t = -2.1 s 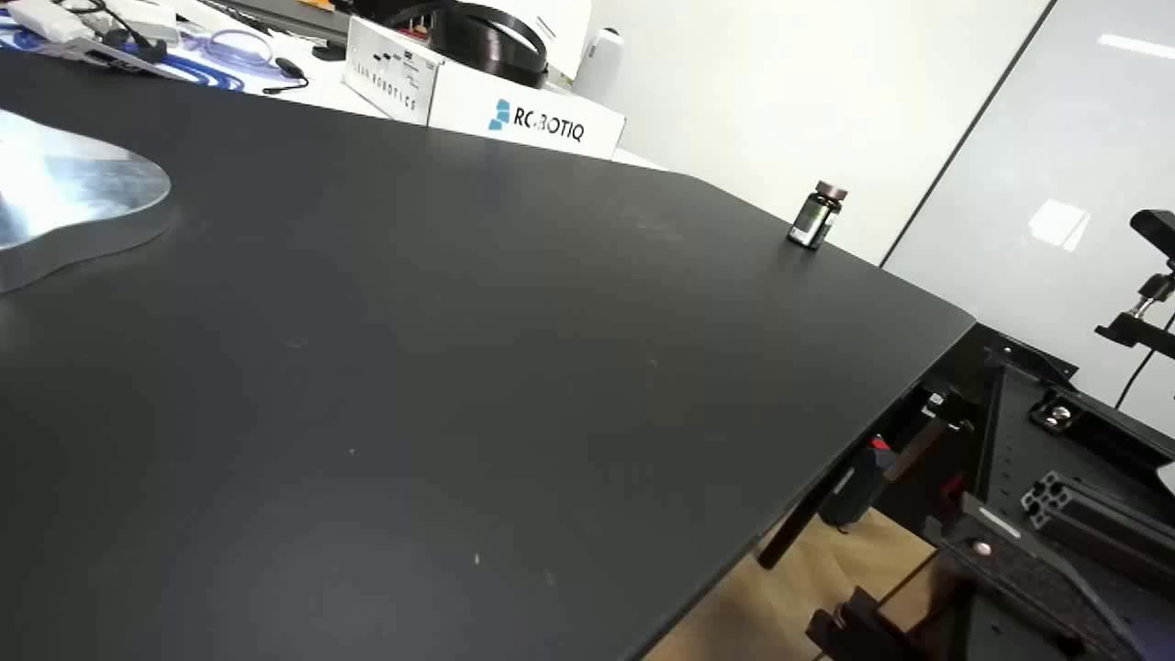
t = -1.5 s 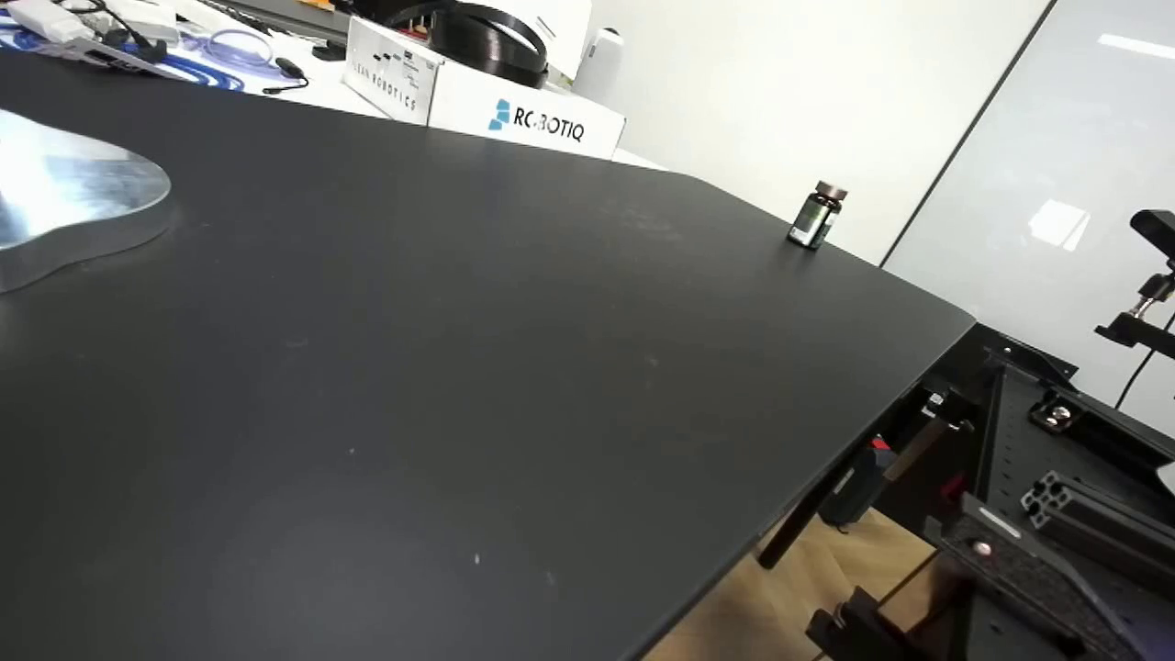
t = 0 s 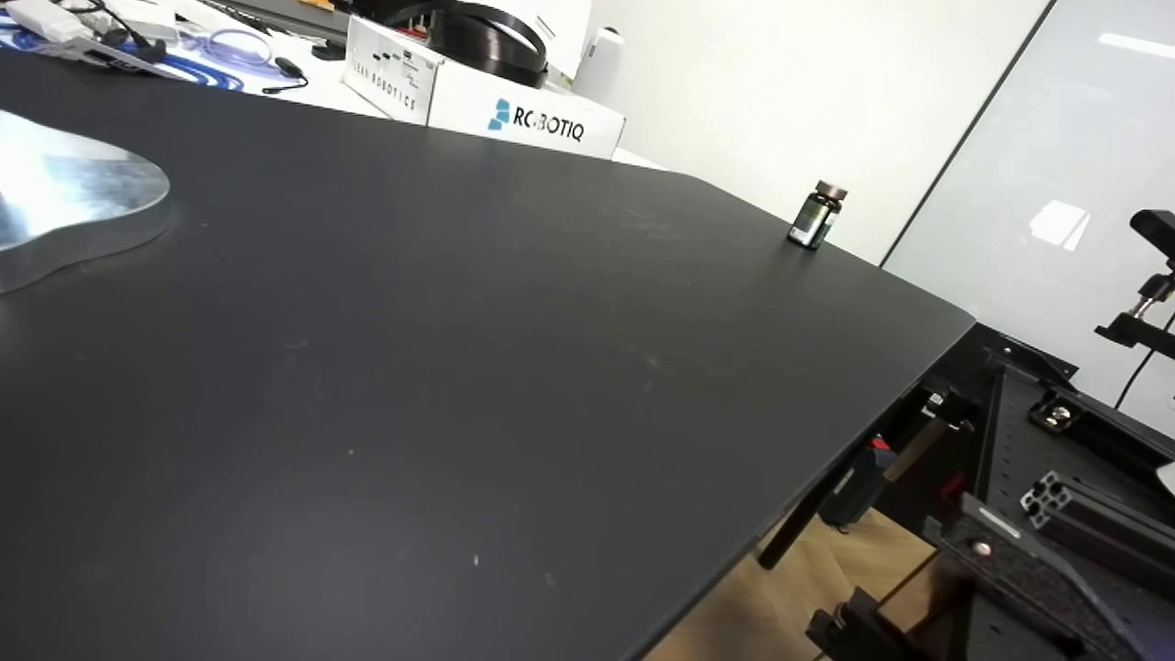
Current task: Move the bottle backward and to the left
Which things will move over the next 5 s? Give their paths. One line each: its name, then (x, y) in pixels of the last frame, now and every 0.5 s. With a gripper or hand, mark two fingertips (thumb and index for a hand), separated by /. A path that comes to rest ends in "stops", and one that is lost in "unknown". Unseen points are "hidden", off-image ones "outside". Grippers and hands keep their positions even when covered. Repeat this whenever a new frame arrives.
person's hand: outside (1162, 384)/(1153, 398) (1160, 424)/(1153, 428) outside outside outside outside outside outside outside outside
gripper: outside outside (945, 64)/(908, 31) (929, 92)/(892, 63) (929, 91)/(892, 62) (904, 124)/(868, 95) (887, 174)/(847, 149) (872, 195)/(830, 172) (863, 199)/(821, 177) (859, 200)/(817, 179) (850, 204)/(818, 188)

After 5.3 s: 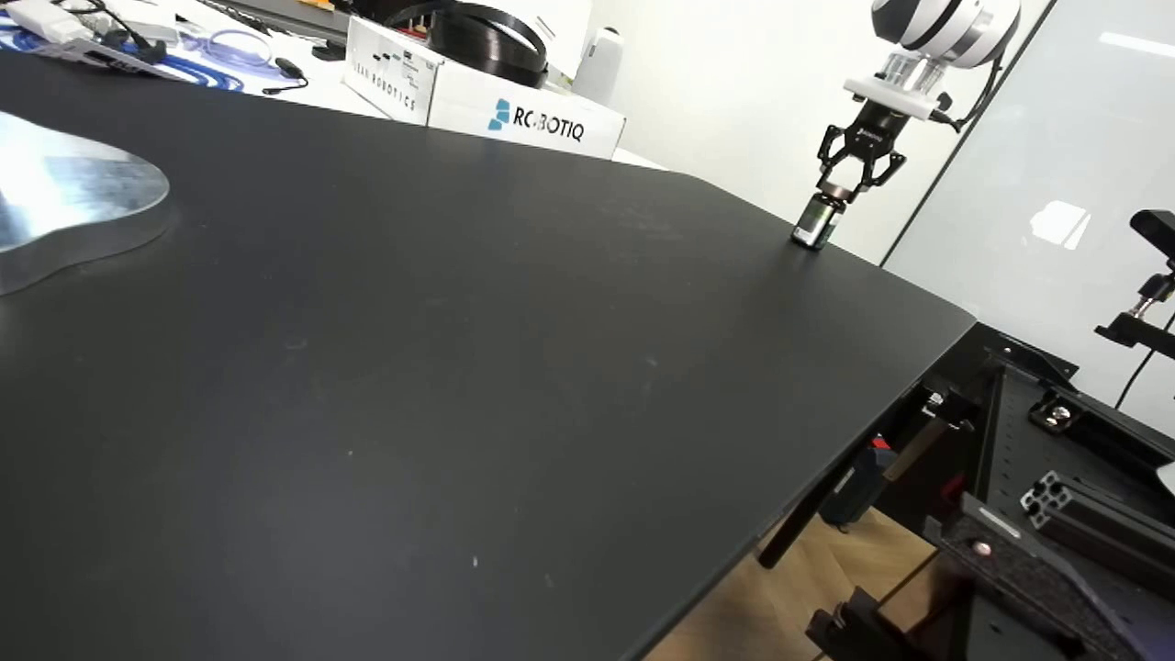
small dark bottle with copper cap: (821, 217) (835, 193) (863, 181) (924, 198) (974, 223) (976, 229) (977, 231) (961, 226) (943, 242) (921, 258) (905, 274)
gripper: (847, 203)/(820, 189) (859, 168)/(832, 153) (885, 153)/(853, 136) (957, 174)/(919, 155) (1019, 197)/(981, 176) (1010, 200)/(975, 181) (1008, 207)/(974, 189) (994, 202)/(961, 184) (975, 218)/(943, 202) (951, 234)/(920, 219) (937, 250)/(906, 235)

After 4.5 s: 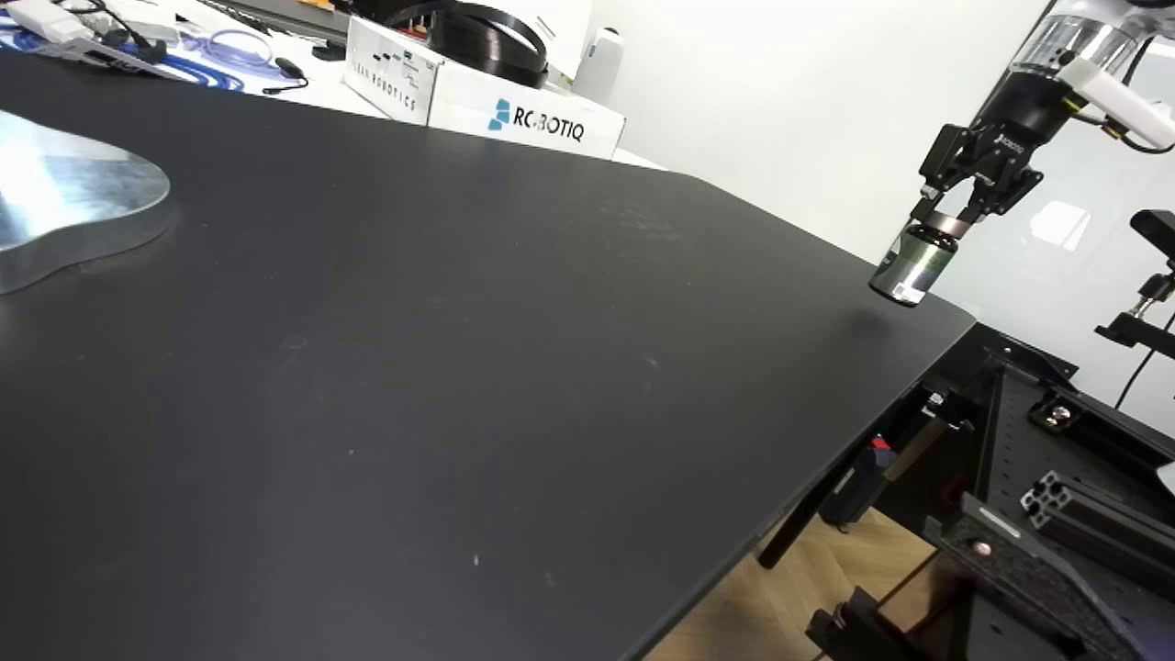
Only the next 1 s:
small dark bottle with copper cap: (920, 259) (905, 274) (903, 279)

